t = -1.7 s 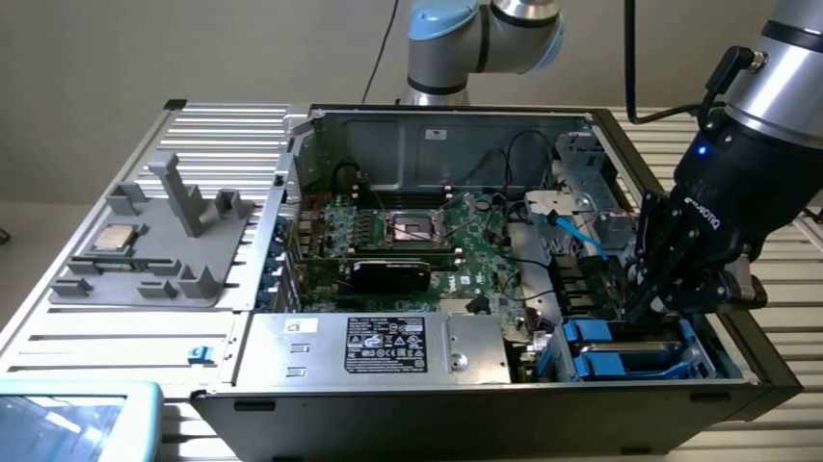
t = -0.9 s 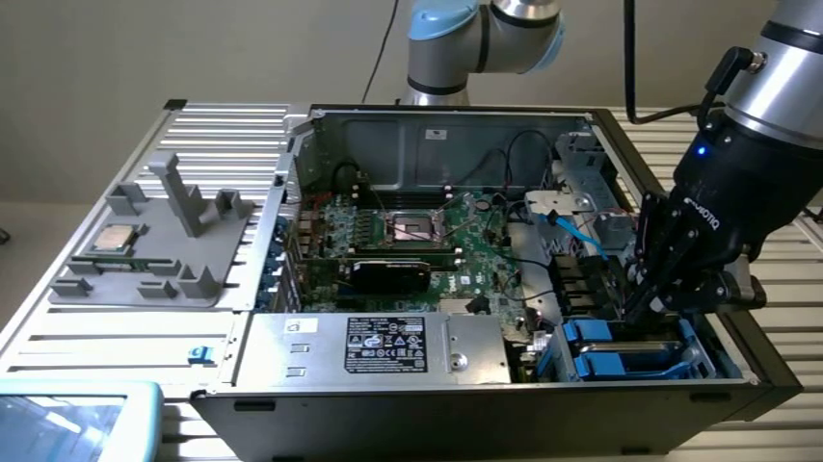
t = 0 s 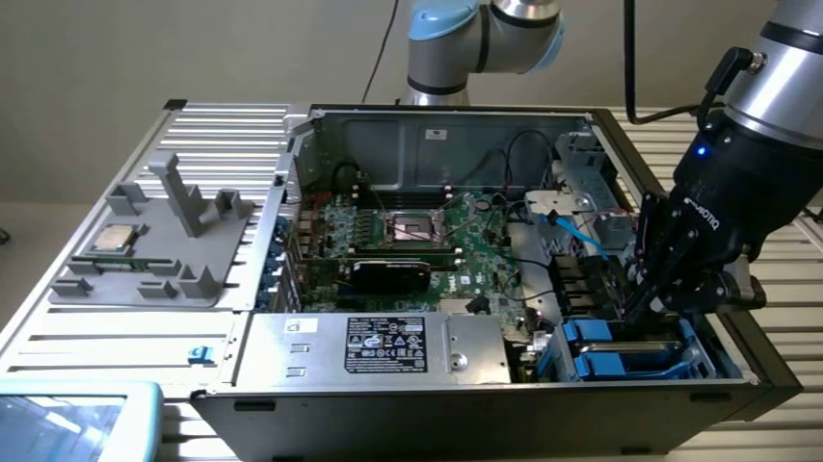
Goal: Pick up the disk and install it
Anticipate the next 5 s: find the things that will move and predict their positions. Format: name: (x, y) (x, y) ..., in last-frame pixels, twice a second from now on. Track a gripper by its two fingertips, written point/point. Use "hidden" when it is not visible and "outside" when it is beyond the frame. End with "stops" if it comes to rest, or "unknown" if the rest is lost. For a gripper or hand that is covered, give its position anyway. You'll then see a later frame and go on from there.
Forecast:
gripper: (640, 323)/(637, 318) (641, 324)/(637, 317) (648, 329)/(635, 306) (658, 330)/(636, 293) (665, 324)/(642, 284) (669, 320)/(644, 280) (669, 320)/(644, 280) (669, 320)/(644, 280) (668, 320)/(645, 281) (661, 312)/(649, 291) (655, 302)/(654, 300)

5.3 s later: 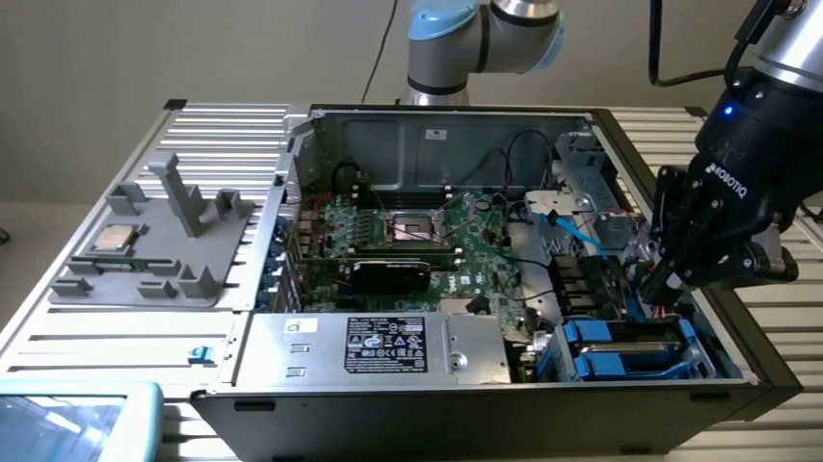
gripper: (655, 301)/(655, 300) (662, 292)/(662, 292) (657, 282)/(657, 281) (654, 275)/(653, 274) (663, 273)/(662, 272) stops

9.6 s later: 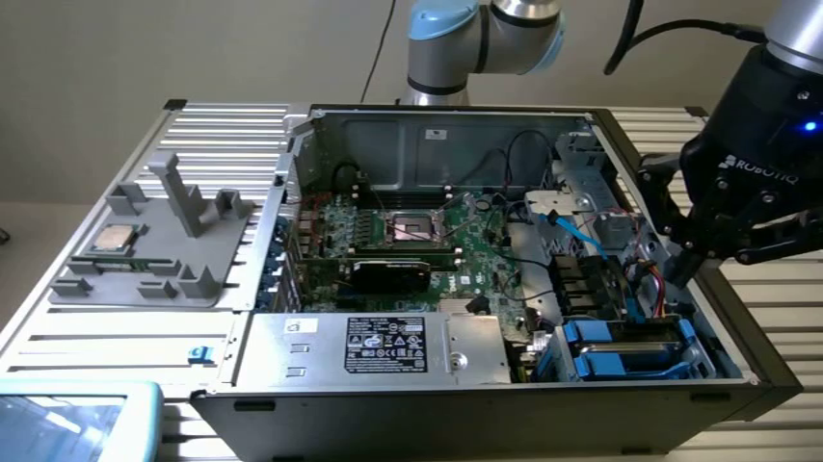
gripper: (675, 278)/(674, 278) (676, 279)/(675, 278) (677, 279)/(676, 279) (678, 279)/(677, 279) (679, 280)/(678, 280) (680, 280)/(680, 280) (680, 281)/(679, 281) (680, 281)/(680, 281) (681, 283)/(680, 283) (687, 295)/(686, 295) (674, 284)/(674, 284)

